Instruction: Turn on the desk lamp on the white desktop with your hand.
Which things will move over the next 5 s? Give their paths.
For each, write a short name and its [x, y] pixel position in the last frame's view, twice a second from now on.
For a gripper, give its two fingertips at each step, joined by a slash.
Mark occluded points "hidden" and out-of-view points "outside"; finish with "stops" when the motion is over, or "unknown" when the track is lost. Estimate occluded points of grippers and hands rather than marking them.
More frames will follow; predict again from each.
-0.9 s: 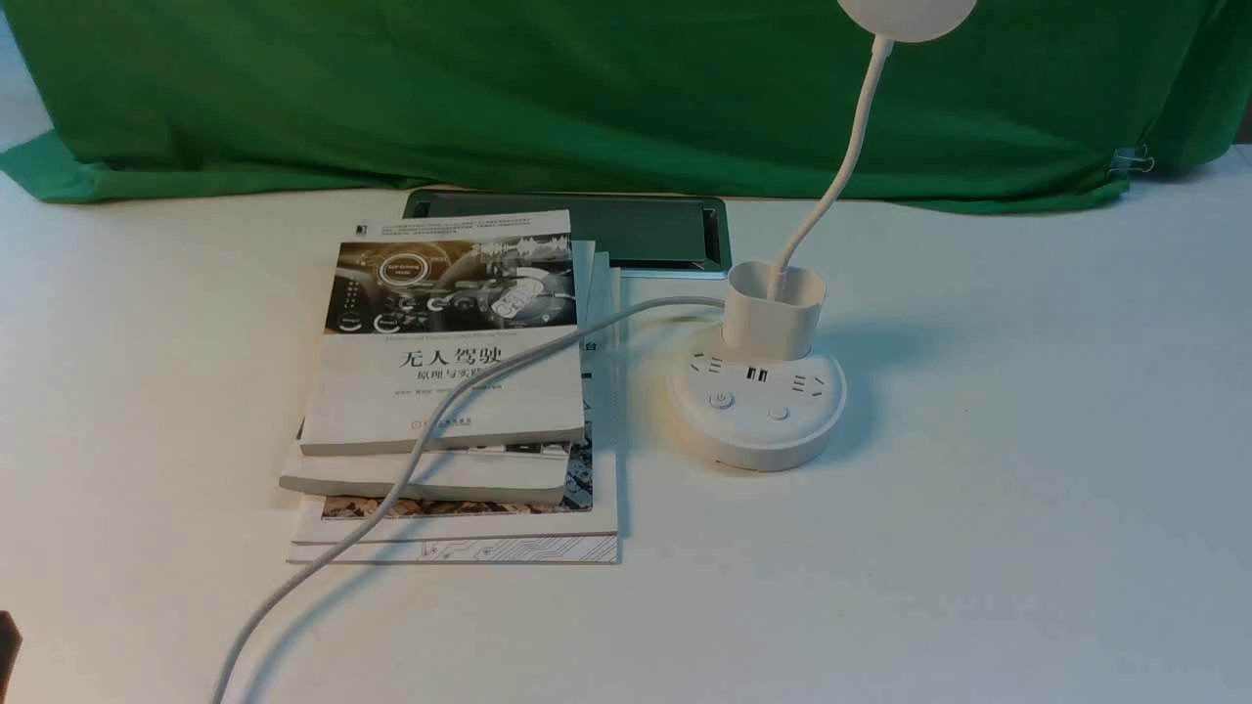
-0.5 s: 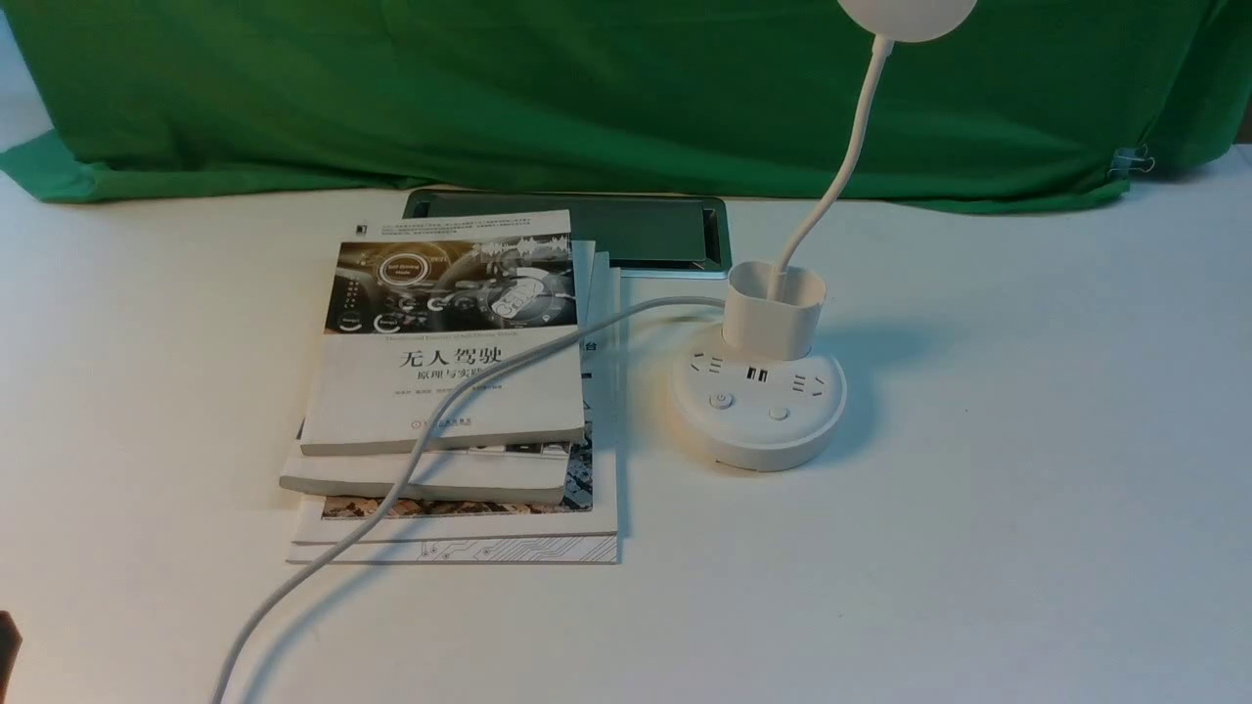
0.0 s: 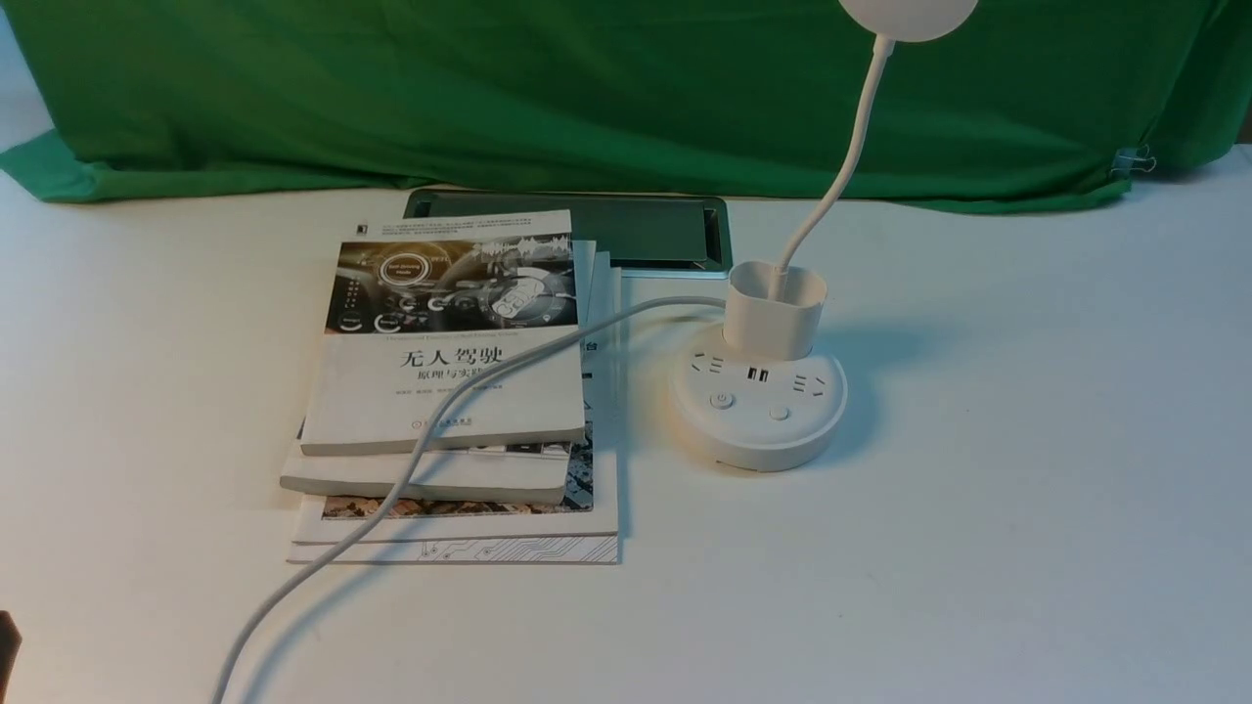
robot's right gripper: outside outside outside outside [1157, 313]/[1162, 309] [895, 374]/[898, 370] [808, 375]/[811, 372] [786, 394]/[789, 391] [779, 393]/[782, 391] [778, 398]/[781, 395] [785, 389]/[789, 386]

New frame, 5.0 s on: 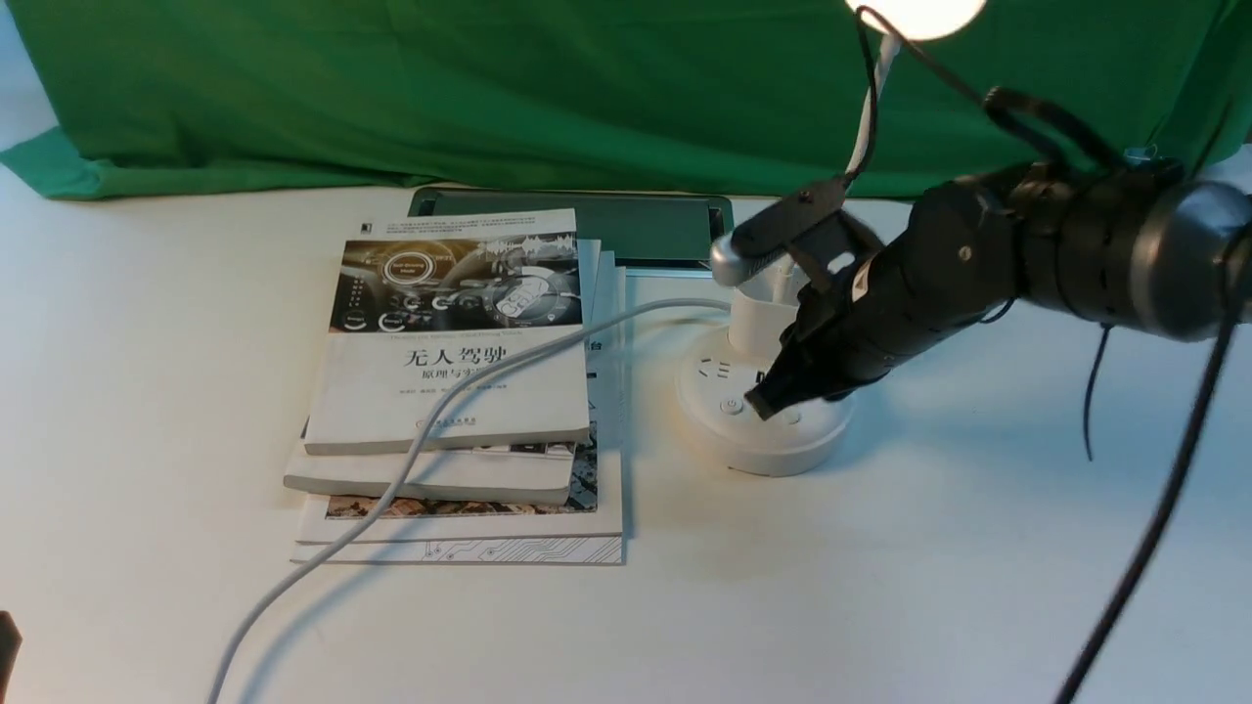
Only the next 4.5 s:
robot's right gripper: [788, 379]/[792, 376] [906, 280]/[912, 276] [1153, 372]/[1166, 365] outside outside outside stops

